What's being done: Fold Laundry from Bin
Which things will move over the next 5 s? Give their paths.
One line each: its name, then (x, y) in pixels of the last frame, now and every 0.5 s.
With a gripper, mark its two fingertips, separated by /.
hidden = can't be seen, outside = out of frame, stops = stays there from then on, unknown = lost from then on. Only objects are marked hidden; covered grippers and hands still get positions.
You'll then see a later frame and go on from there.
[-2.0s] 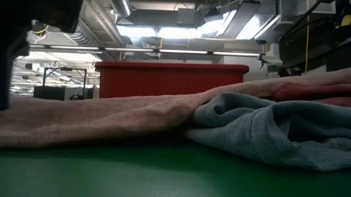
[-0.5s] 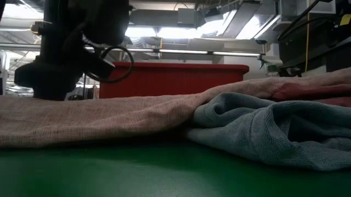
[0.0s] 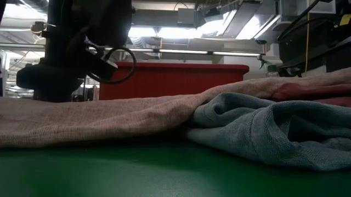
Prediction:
robot's left gripper: (59, 117)/(59, 117) (50, 106)/(50, 106) (97, 97)/(97, 97) (152, 89)/(153, 89) (164, 97)/(167, 98) (167, 106)/(167, 106) (160, 107)/(160, 108) (151, 103)/(154, 106) (100, 101)/(99, 102) (18, 111)/(14, 112) (3, 81)/(1, 82)

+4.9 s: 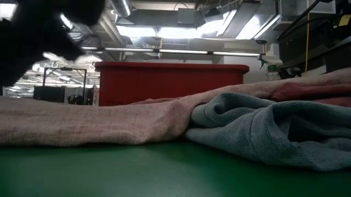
pink shirt: (154, 116) (154, 116) (154, 116) (154, 116) (156, 113) (159, 110) (161, 110) (162, 110) stops
robot's left gripper: (5, 85)/(2, 86) (13, 93)/(14, 92) (11, 111)/(13, 111) (12, 121)/(14, 122) outside outside outside outside (5, 113)/(11, 117) (27, 101)/(29, 102) (133, 60)/(135, 56)
robot's right gripper: outside outside outside outside outside outside outside outside outside outside (333, 60)/(328, 65)

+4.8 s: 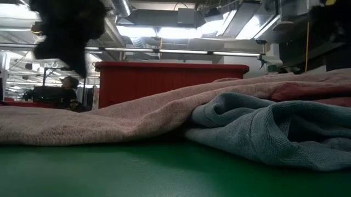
robot's left gripper: (82, 80)/(85, 78) (160, 86)/(163, 82) (134, 143)/(135, 140) (158, 101)/(159, 97) (163, 98)/(165, 95) (164, 98)/(166, 94) (166, 96)/(168, 93) (171, 96)/(174, 93) (173, 98)/(176, 95) (173, 97)/(176, 96) (170, 94)/(178, 92)
robot's right gripper: outside (338, 87)/(331, 90) outside (312, 67)/(301, 70) (303, 81)/(291, 82) (304, 85)/(295, 85) (269, 75)/(269, 75) (253, 79)/(253, 78) (235, 73)/(236, 73) (231, 71)/(231, 71) (231, 72)/(232, 70)

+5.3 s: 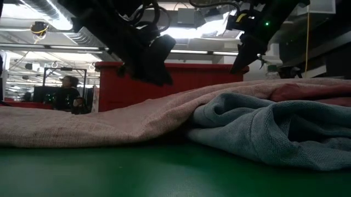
robot's left gripper: (165, 86)/(173, 84) (130, 107)/(136, 108) (126, 113)/(132, 113) (134, 116)/(135, 116) (143, 98)/(143, 98) (152, 86)/(152, 86) (141, 82)/(141, 82) (142, 83)/(143, 84) (137, 85)/(141, 87) (77, 97)/(80, 98) (41, 111)/(42, 114)
robot's right gripper: (231, 72)/(232, 70) (231, 72)/(232, 71) (231, 72)/(232, 71) (231, 73)/(232, 72) (231, 73)/(232, 72) (231, 73)/(232, 72) (231, 72)/(231, 72) (231, 72)/(232, 71) (235, 75)/(236, 73) stops

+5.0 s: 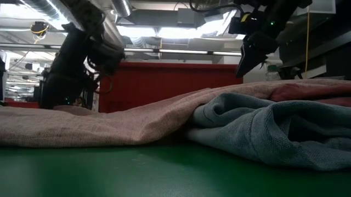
robot's left gripper: (41, 111)/(42, 114) (43, 109)/(43, 109) (65, 99)/(65, 100) (57, 100)/(58, 104) (54, 109)/(57, 111) (84, 115)/(87, 116) (87, 115)/(90, 116) (88, 115)/(92, 116) (90, 115)/(93, 116) stops
robot's right gripper: (237, 76)/(236, 75) (235, 75)/(235, 75) (235, 75)/(235, 75) (239, 72)/(236, 75) (238, 77)/(237, 77) (235, 95)/(238, 95) (231, 122)/(235, 120) (230, 128)/(234, 128) (228, 125)/(231, 125) (224, 119)/(228, 120) (212, 114)/(216, 116)

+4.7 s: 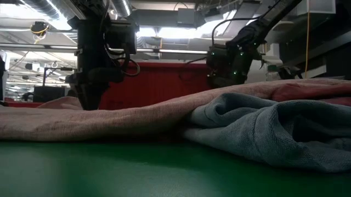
pink shirt: (159, 115) (159, 115) (159, 115) (159, 115) (159, 115) (159, 115) (159, 115) (159, 115) (154, 110) (150, 106) (145, 101)
robot's left gripper: (90, 115)/(94, 116) (93, 115)/(97, 116) (94, 115)/(98, 115) (96, 115)/(100, 115) (120, 92)/(122, 91) (112, 90)/(114, 92) (103, 95)/(107, 97) (74, 112)/(76, 115) (71, 101)/(71, 101) (75, 77)/(75, 77) (38, 63)/(38, 63)
robot's right gripper: (219, 116)/(222, 118) (213, 121)/(217, 123) (214, 125)/(215, 126) (215, 116)/(215, 116) (211, 93)/(211, 93) (223, 95)/(223, 95) (225, 95)/(225, 95) (225, 95)/(225, 95) (226, 91)/(226, 91) (239, 76)/(239, 76) (266, 76)/(266, 76)

